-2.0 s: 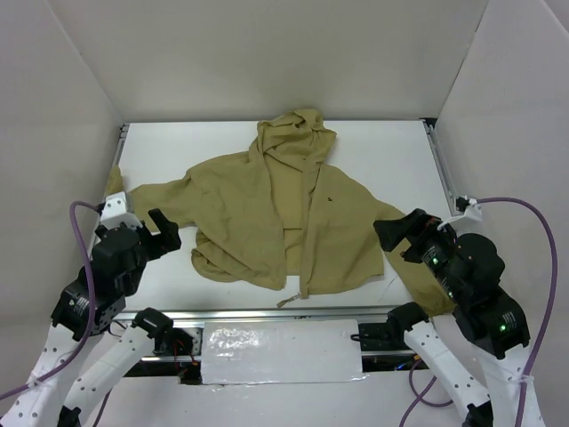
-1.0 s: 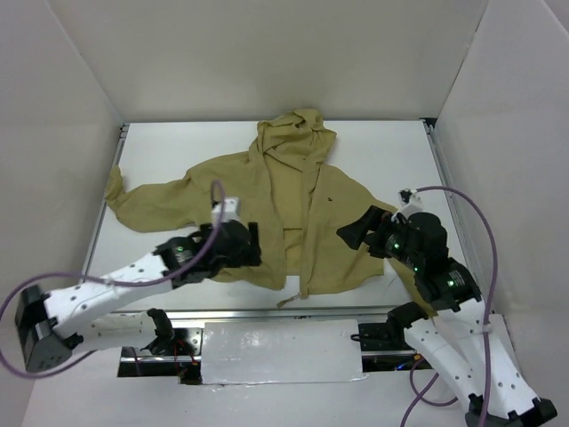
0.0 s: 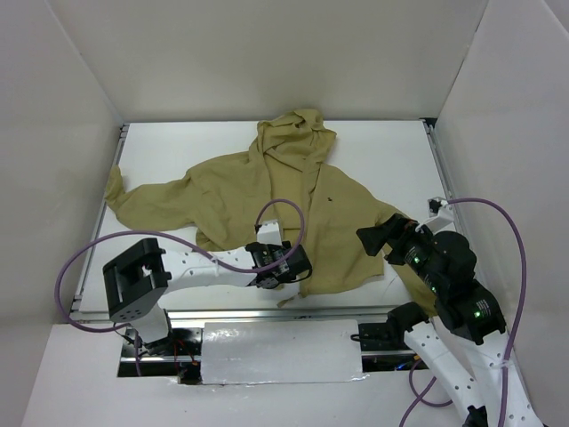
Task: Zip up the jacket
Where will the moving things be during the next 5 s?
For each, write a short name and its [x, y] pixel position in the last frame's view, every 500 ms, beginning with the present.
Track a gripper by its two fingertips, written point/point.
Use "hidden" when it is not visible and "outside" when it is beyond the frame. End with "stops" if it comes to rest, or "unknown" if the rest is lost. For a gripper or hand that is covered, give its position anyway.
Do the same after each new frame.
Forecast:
robot's left gripper: [262, 274]/[285, 270] [263, 277]/[283, 274] [264, 280]/[281, 278] [269, 280]/[272, 279] [277, 283]/[277, 283] [279, 268]/[279, 268] [285, 264]/[285, 264] [286, 265]/[286, 265] [285, 268]/[286, 268] [285, 274]/[290, 271] [288, 273]/[293, 271]
robot's right gripper: [359, 229]/[383, 235] [358, 229]/[383, 235] [358, 230]/[382, 236] [358, 231]/[383, 236] [334, 248]/[356, 251] [319, 276]/[334, 276] [296, 267]/[303, 268] [289, 264]/[290, 264] stops

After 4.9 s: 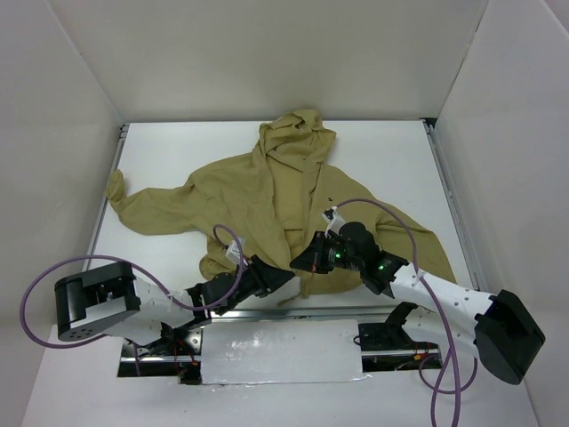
robot's left gripper: [288, 274]/[293, 272] [283, 269]/[286, 268] [284, 273]/[289, 271] [281, 279]/[287, 277] [278, 283]/[284, 282] [277, 269]/[282, 270] [268, 260]/[271, 262] [270, 265]/[275, 267] [269, 269]/[276, 271] stops
robot's right gripper: [291, 264]/[291, 264] [290, 265]/[290, 265] [289, 265]/[289, 265] [288, 267]/[288, 267] [283, 270]/[283, 270] [280, 268]/[280, 268] stops

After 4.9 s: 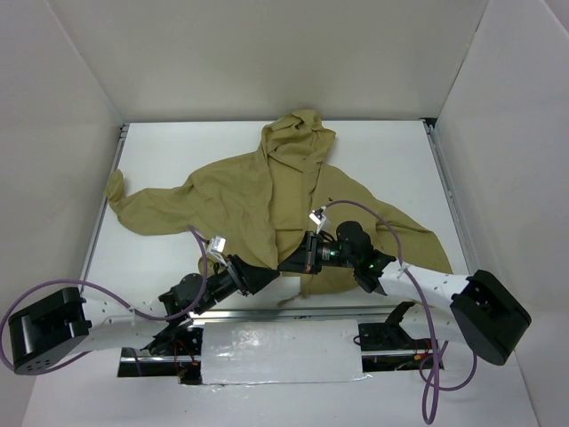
robot's left gripper: [272, 269]/[278, 271] [274, 270]/[279, 271] [275, 268]/[277, 269] [277, 269]/[277, 269] [277, 268]/[277, 268] [273, 266]/[273, 266] [256, 271]/[256, 271] [249, 270]/[249, 270] stops
robot's right gripper: [278, 267]/[278, 267] [277, 266]/[277, 266] [277, 266]/[277, 266] [278, 266]/[278, 266] [279, 262]/[283, 263] [294, 259]/[306, 260] [294, 287]/[309, 279] [305, 290]/[319, 278] [310, 290]/[321, 278] [304, 292]/[313, 282] [295, 295]/[302, 289]

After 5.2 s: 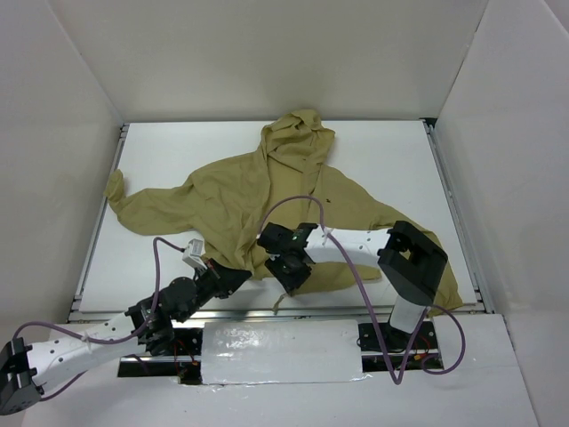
olive hooded jacket: [284, 216] [284, 215] [284, 215] [283, 215] [282, 216] [282, 216] [281, 216] [279, 220] [276, 225] stops
robot's left gripper: [249, 272]/[249, 272] [247, 270]/[247, 270] [246, 269]/[246, 269] [246, 270]/[246, 270] [245, 268]/[245, 268] [246, 269]/[246, 269] [256, 262]/[256, 262] [264, 255]/[264, 255] [263, 252]/[263, 252] [254, 246]/[254, 246] [239, 244]/[239, 244]
robot's right gripper: [289, 292]/[296, 286] [275, 285]/[289, 278] [280, 276]/[292, 269] [279, 282]/[290, 275] [283, 279]/[283, 279] [283, 270]/[283, 270] [289, 267]/[289, 267] [284, 259]/[284, 259] [285, 267]/[285, 267] [290, 232]/[290, 232] [286, 219]/[286, 219]

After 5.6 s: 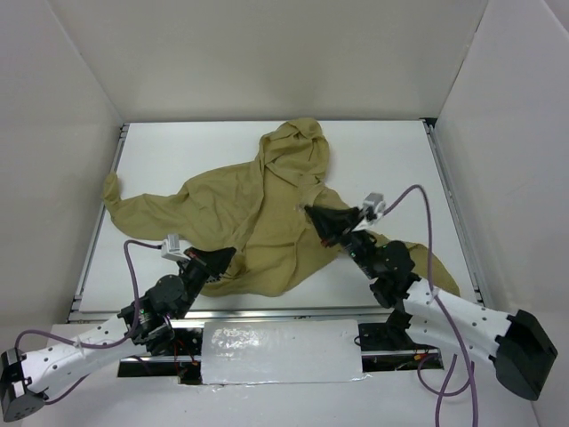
olive hooded jacket: [271, 224] [271, 223] [271, 228] [271, 234] [270, 237] [269, 238] stops
robot's left gripper: [233, 248]/[233, 248] [236, 248]/[236, 248] [253, 245]/[253, 245] [260, 250]/[260, 250] [259, 253]/[259, 253] [259, 254]/[259, 254] stops
robot's right gripper: [306, 205]/[306, 205] [293, 213]/[293, 213] [294, 252]/[294, 252] [292, 263]/[292, 263] [283, 268]/[283, 268] [277, 267]/[277, 267] stops

